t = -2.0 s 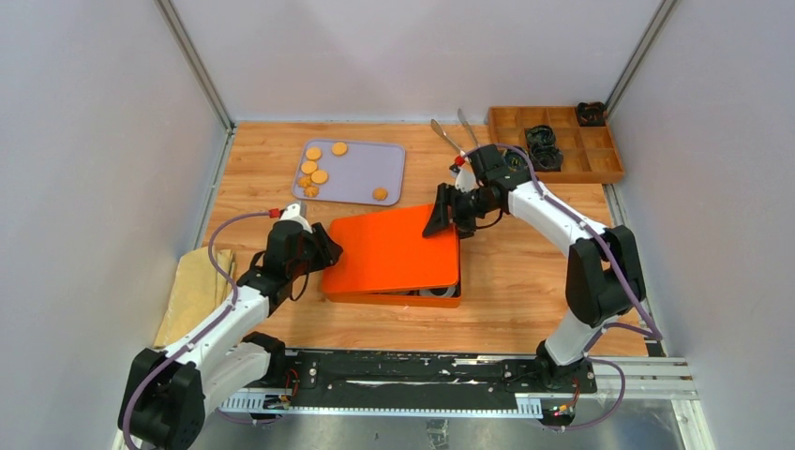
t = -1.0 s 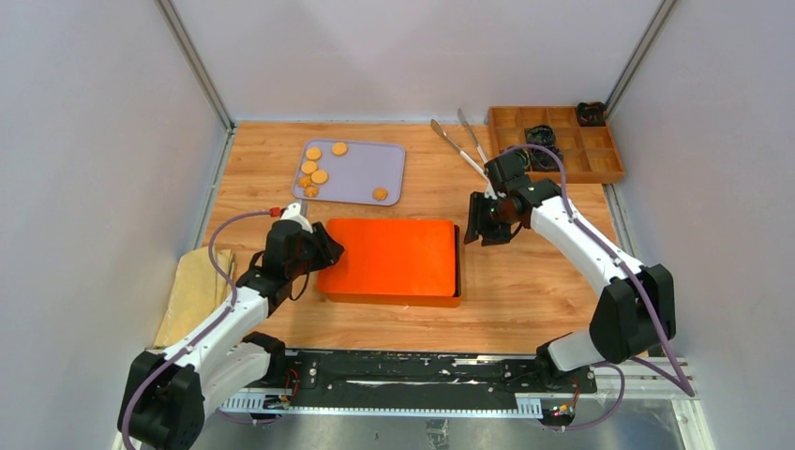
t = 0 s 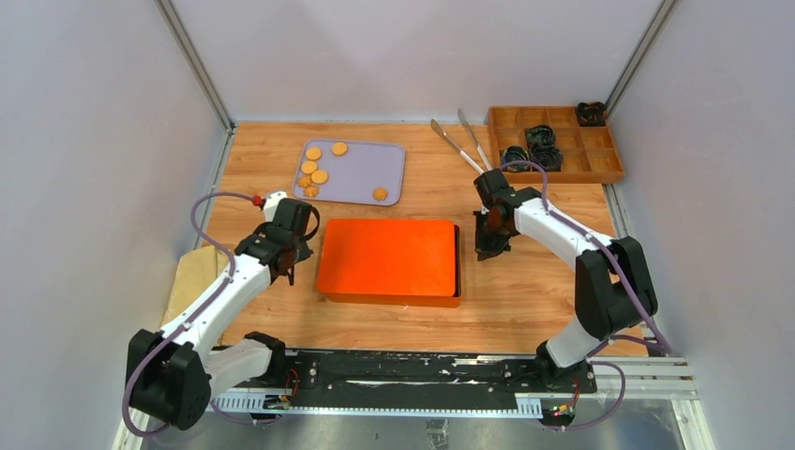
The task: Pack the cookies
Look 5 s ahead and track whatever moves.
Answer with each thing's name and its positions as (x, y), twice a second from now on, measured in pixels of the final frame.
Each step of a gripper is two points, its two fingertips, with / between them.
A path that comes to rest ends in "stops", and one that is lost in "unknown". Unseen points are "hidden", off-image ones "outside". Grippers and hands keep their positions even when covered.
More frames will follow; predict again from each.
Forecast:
robot's left gripper: (291, 252)/(299, 249) (321, 253)/(326, 251) (323, 250)/(328, 248) (326, 248)/(331, 246) (322, 243)/(327, 241) (322, 238)/(327, 236) (325, 239)/(330, 237) (303, 215)/(309, 213) (330, 237)/(333, 236) (341, 244)/(343, 244) (346, 248)/(348, 248)
robot's right gripper: (481, 258)/(481, 258) (471, 267)/(471, 267) (463, 270)/(463, 270) (465, 277)/(465, 277) (453, 287)/(453, 287) (447, 281)/(447, 281) (456, 266)/(456, 266) (476, 248)/(476, 248) (496, 224)/(496, 224) (496, 226)/(496, 226) (475, 217)/(475, 217)

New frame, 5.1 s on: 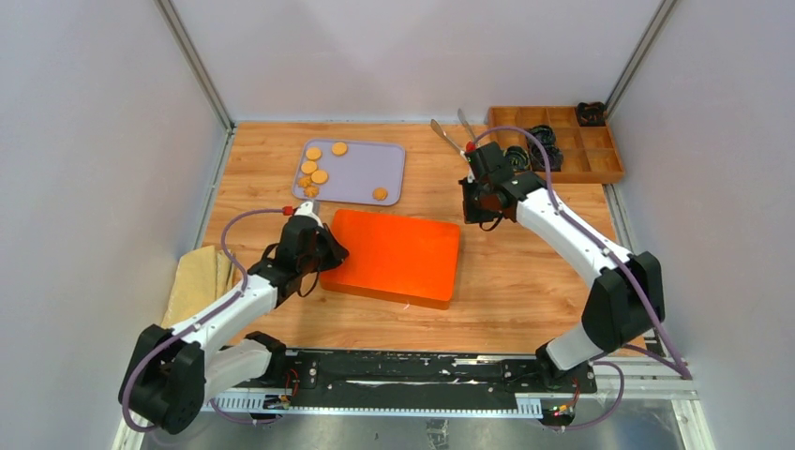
robot's left gripper: (345, 253)/(347, 253) (345, 259)/(347, 258) (347, 257)/(348, 257) (347, 257)/(349, 256) (347, 257)/(349, 256) (348, 256)/(349, 256) (348, 256)/(349, 256) (348, 256)/(350, 256) (341, 209)/(343, 208) (352, 197)/(354, 196) (348, 223)/(349, 222)
robot's right gripper: (467, 219)/(467, 219) (455, 222)/(455, 222) (449, 226)/(449, 226) (453, 223)/(453, 223) (455, 217)/(455, 217) (466, 246)/(466, 246) (453, 223)/(453, 223) (445, 238)/(445, 238) (438, 222)/(438, 222) (440, 239)/(440, 239) (442, 245)/(442, 245)

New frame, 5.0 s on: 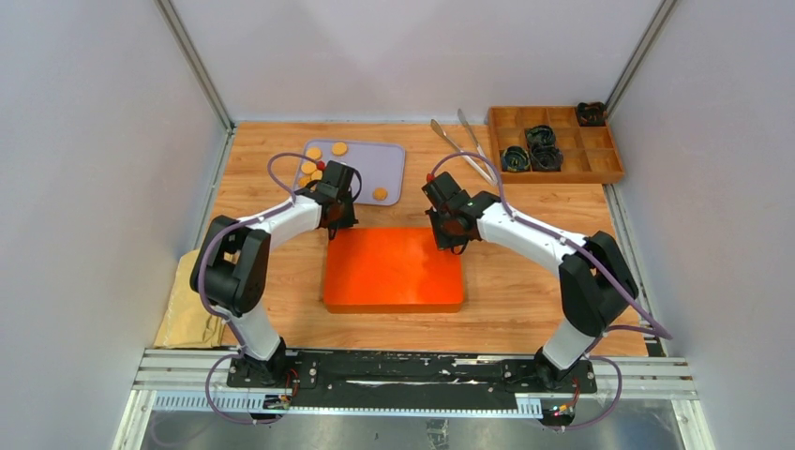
lavender tray with cookies: (350, 172) (350, 172) (350, 172) (350, 172) (350, 172) (350, 172) (350, 172) (358, 176) (378, 186) (395, 192) (399, 193)
robot's left gripper: (348, 224)/(349, 224) (349, 230)/(350, 230) (353, 226)/(354, 226) (354, 225)/(355, 225) (352, 231)/(353, 231) (342, 186)/(343, 186) (325, 186)/(327, 185) (325, 194)/(327, 193) (328, 195)/(329, 195) stops
robot's right gripper: (443, 246)/(443, 246) (448, 254)/(448, 254) (444, 253)/(444, 253) (437, 212)/(437, 212) (451, 235)/(451, 235) (420, 177)/(420, 177) (394, 194)/(394, 194) (399, 201)/(399, 201) (430, 215)/(430, 215) (451, 213)/(451, 213) (464, 164)/(464, 164)

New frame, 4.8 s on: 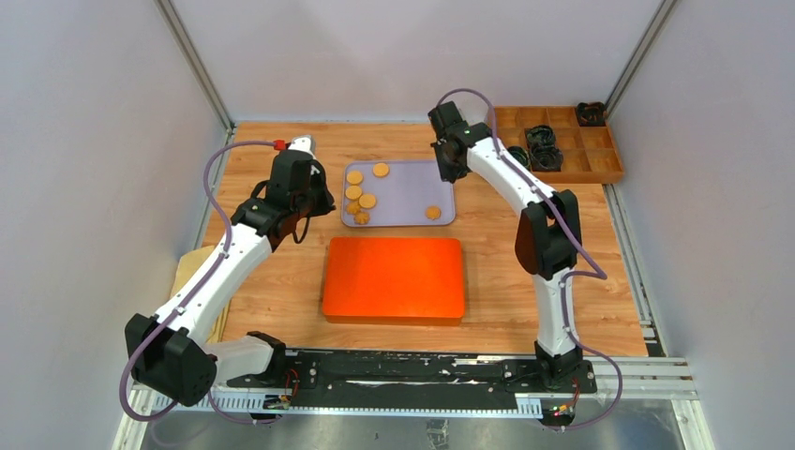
lavender tray with cookies: (399, 193) (399, 193) (399, 193) (399, 193) (399, 193) (399, 193) (399, 193) (399, 193) (399, 193) (399, 193) (375, 196)
metal tongs: (467, 147) (467, 147) (469, 147) (475, 152) (481, 178) (483, 205) (484, 220) stops
robot's left gripper: (330, 198)/(332, 198) (331, 199)/(333, 198) (331, 202)/(333, 202) (331, 202)/(333, 202) (332, 206)/(334, 205) (334, 209)/(336, 208) (332, 208)/(334, 208) (332, 209)/(334, 208) (323, 198)/(324, 198) (317, 200)/(318, 200) (316, 204)/(317, 204)
robot's right gripper: (452, 179)/(452, 179) (463, 163)/(474, 162) (473, 161)/(484, 159) (478, 173)/(478, 173) (477, 190)/(477, 190) (481, 233)/(481, 233) (473, 246)/(491, 245) (472, 203)/(472, 203) (459, 202)/(459, 202) (456, 193)/(456, 193) (433, 199)/(433, 199)

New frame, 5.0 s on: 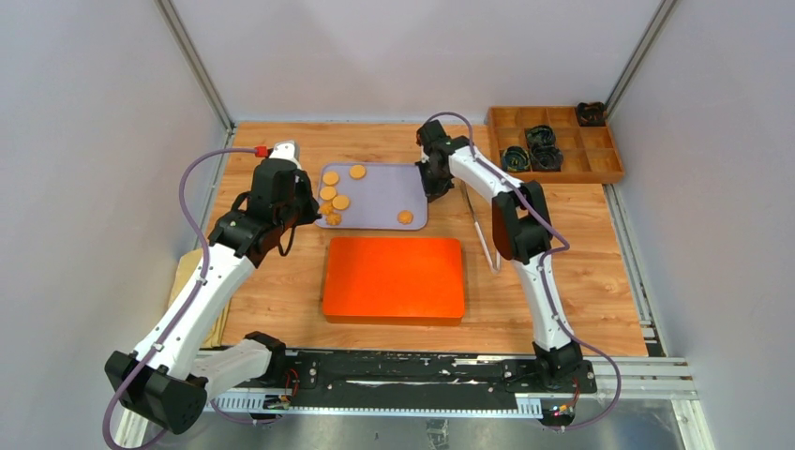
orange box lid: (394, 277) (394, 277) (394, 277) (382, 277) (370, 277) stops
orange box base: (394, 282) (394, 282) (394, 282) (382, 282) (370, 282) stops
robot's left gripper: (316, 204)/(317, 204) (316, 205)/(317, 205) (320, 207)/(321, 206) (321, 213)/(322, 212) (321, 212)/(322, 212) (321, 213)/(322, 213) (319, 194)/(324, 193) (334, 247)/(335, 247) (336, 327)/(337, 327) (329, 326)/(330, 326) (331, 319)/(332, 319)
robot's right gripper: (431, 200)/(431, 200) (456, 205)/(456, 205) (482, 250)/(482, 250) (466, 287)/(466, 287) (446, 294)/(446, 294) (454, 278)/(454, 278) (476, 229)/(488, 226) (456, 260)/(456, 260) (424, 304)/(424, 304) (418, 318)/(418, 318) (421, 321)/(421, 321)

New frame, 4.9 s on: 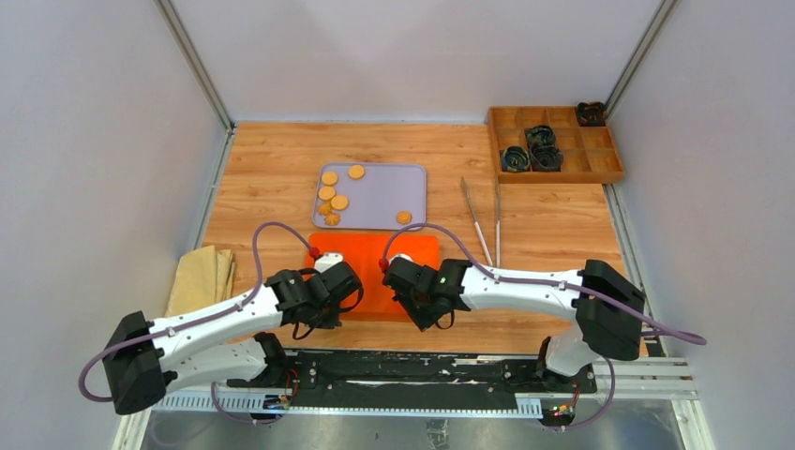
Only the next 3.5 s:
robot's left gripper: (330, 321)/(331, 321) (337, 311)/(338, 311) (355, 281)/(356, 281) (361, 211)/(365, 211) (302, 151)/(317, 149) (279, 165)/(318, 161) (266, 170)/(302, 161) (273, 158)/(310, 149)
robot's right gripper: (420, 322)/(420, 322) (427, 314)/(427, 314) (426, 296)/(428, 295) (438, 249)/(459, 238) (481, 196)/(508, 191) (483, 172)/(513, 167) (466, 173)/(496, 167) (462, 176)/(492, 170)

